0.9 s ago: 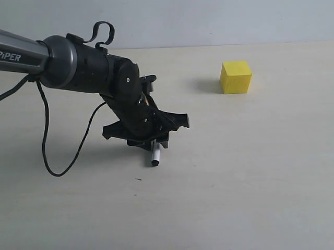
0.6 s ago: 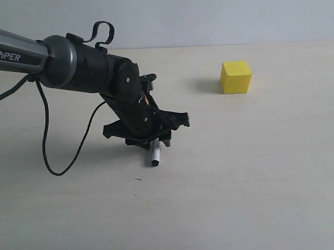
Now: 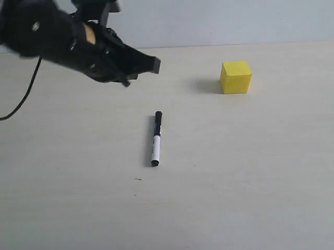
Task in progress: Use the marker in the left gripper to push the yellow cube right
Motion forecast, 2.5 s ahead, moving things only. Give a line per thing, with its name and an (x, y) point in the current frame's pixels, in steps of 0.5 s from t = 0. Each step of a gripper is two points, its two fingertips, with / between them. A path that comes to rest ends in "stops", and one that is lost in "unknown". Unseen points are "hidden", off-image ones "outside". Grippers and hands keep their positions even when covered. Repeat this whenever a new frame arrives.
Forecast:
robot's left gripper: (137, 75)/(138, 75) (109, 92)/(110, 92) (12, 112)/(13, 112) outside outside outside

